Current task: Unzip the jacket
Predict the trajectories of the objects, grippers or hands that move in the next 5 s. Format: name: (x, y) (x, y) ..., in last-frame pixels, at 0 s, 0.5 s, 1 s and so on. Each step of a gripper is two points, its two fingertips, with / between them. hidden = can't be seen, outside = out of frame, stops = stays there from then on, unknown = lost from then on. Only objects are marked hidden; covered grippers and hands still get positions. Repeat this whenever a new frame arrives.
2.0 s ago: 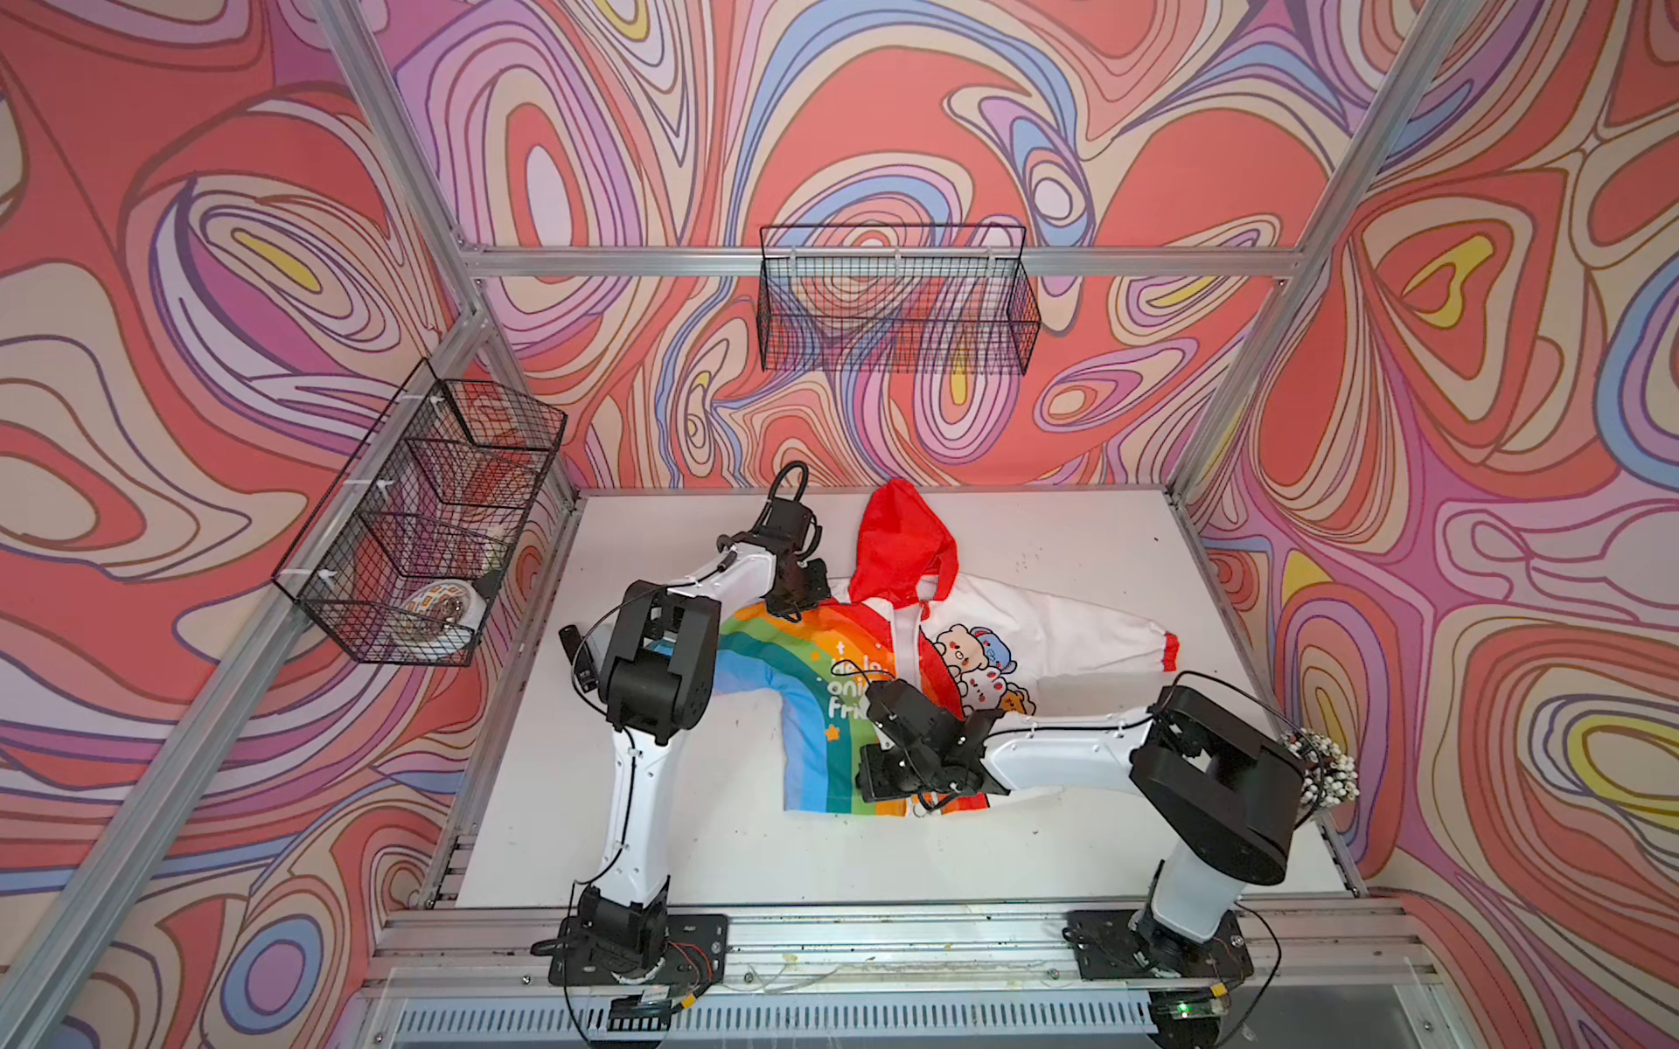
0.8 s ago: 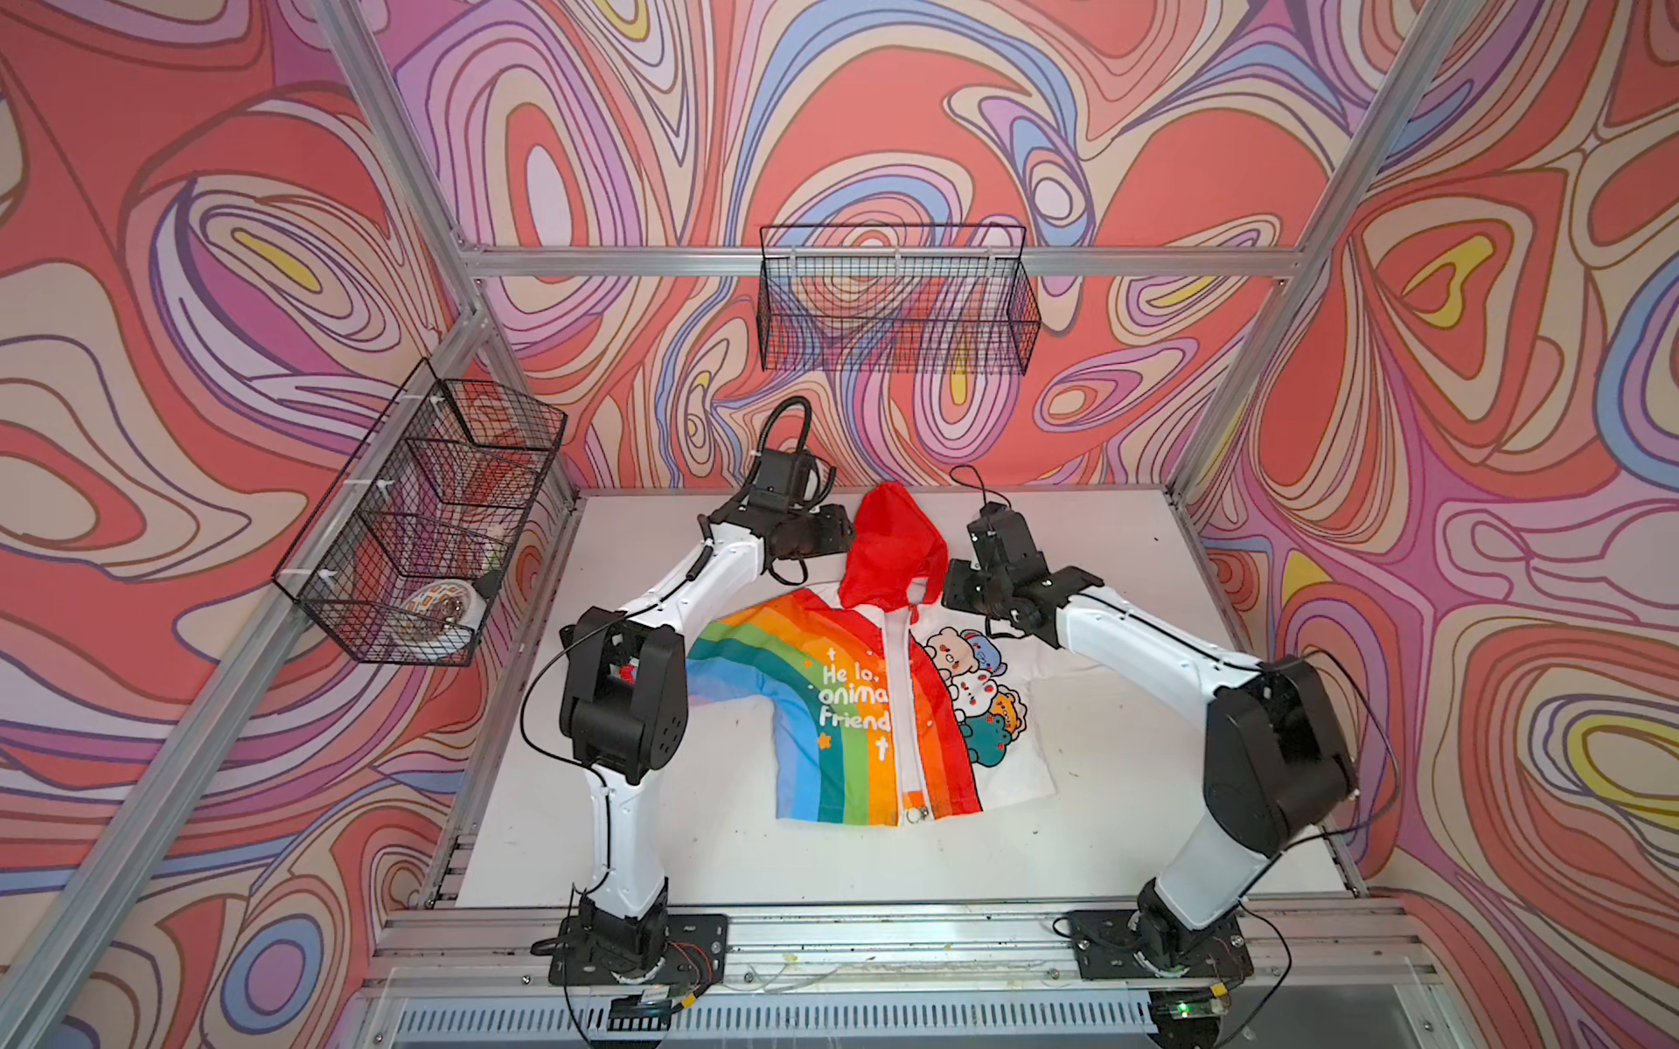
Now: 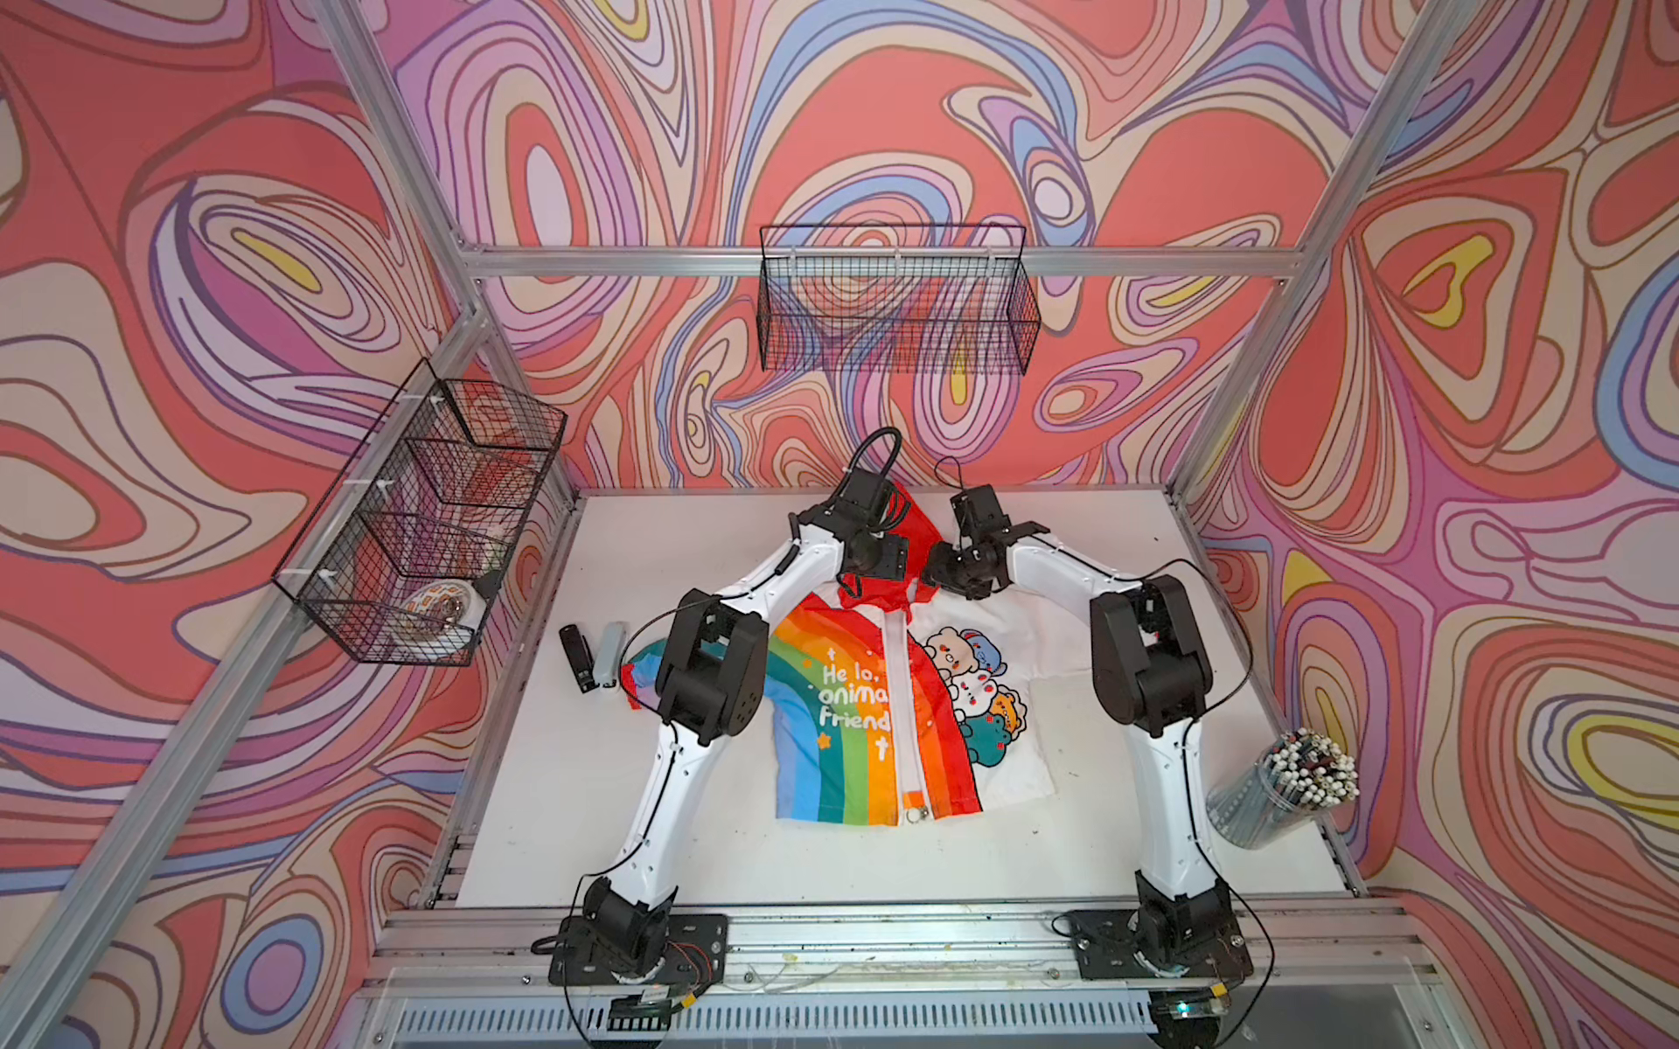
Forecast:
robot's left gripper: (863, 560)/(903, 564) (845, 580)/(883, 580) (843, 576)/(859, 576) (831, 584)/(849, 583) (895, 556)/(918, 560) (901, 559)/(925, 565) (900, 575)/(927, 582) (891, 582)/(904, 586) (893, 582)/(893, 582) (875, 542)/(875, 542) (827, 563)/(827, 563)

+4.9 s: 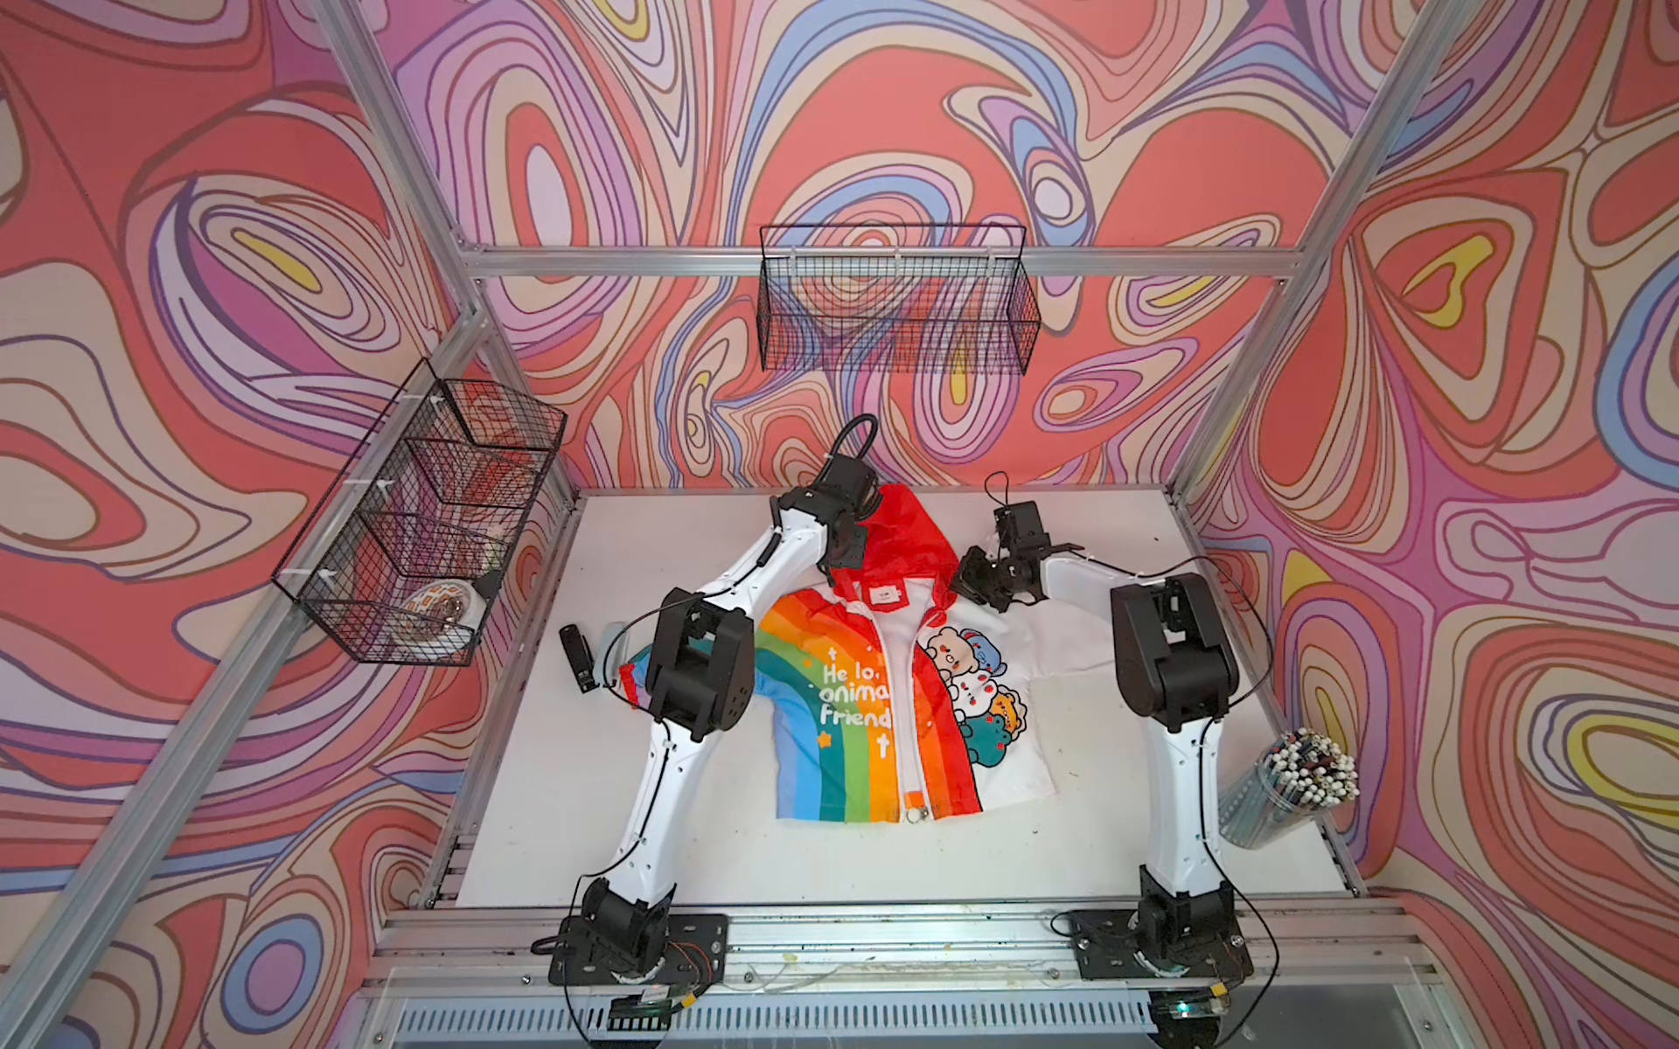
robot's left gripper: (835, 552)/(835, 552) (807, 578)/(808, 578) (784, 593)/(797, 589) (775, 568)/(808, 557) (783, 607)/(800, 600) (773, 637)/(780, 633) (773, 640)/(779, 636) (773, 643)/(779, 640) (793, 626)/(799, 624) (865, 590)/(865, 590) (852, 614)/(852, 614)
robot's right gripper: (952, 586)/(953, 587) (952, 586)/(953, 587) (952, 587)/(953, 587) (956, 570)/(969, 578) (871, 608)/(895, 601) (826, 660)/(855, 642) (847, 644)/(867, 634) (871, 631)/(889, 629) (881, 627)/(891, 628) (934, 589)/(935, 589) (951, 627)/(952, 628)

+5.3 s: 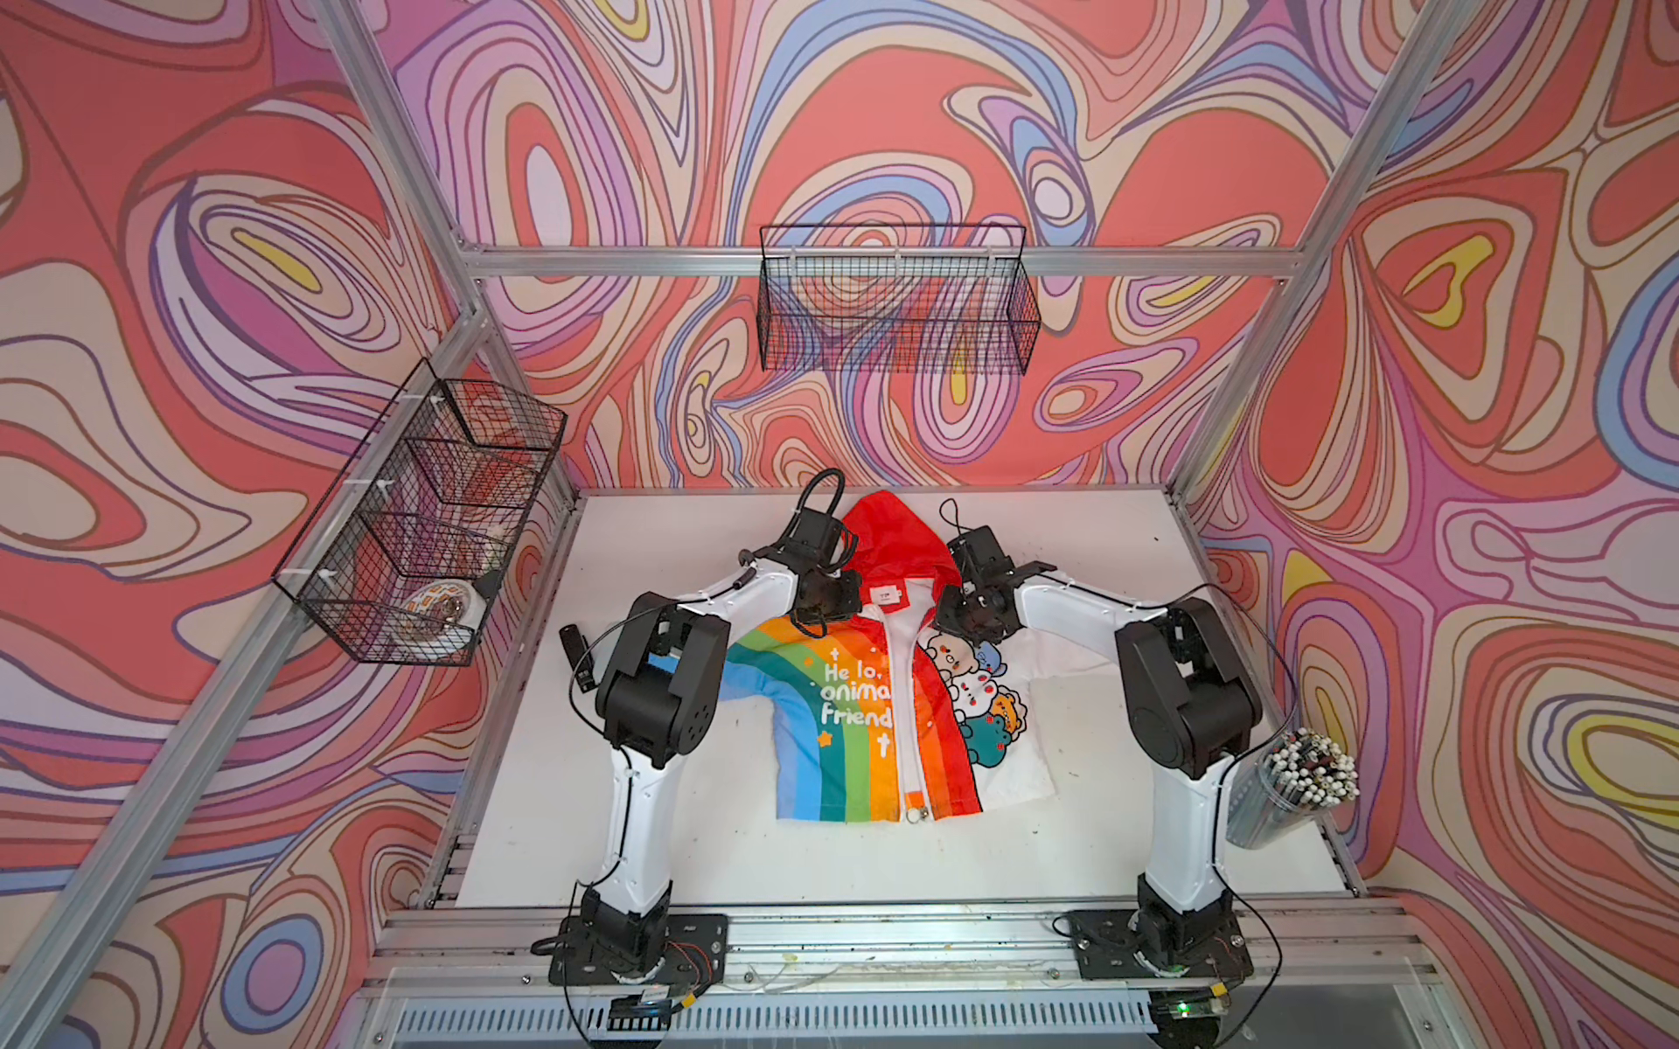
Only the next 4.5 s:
robot's left gripper: (855, 609)/(855, 609) (871, 607)/(871, 607) (870, 616)/(870, 616) (863, 573)/(877, 571) (735, 633)/(795, 626) (631, 675)/(699, 661) (641, 669)/(706, 666) (660, 632)/(723, 635) stops
robot's right gripper: (950, 624)/(950, 625) (919, 615)/(920, 615) (907, 613)/(908, 613) (941, 570)/(953, 573) (1008, 578)/(1064, 590) (1058, 579)/(1123, 599) (1053, 590)/(1116, 600) (1058, 607)/(1120, 611) stops

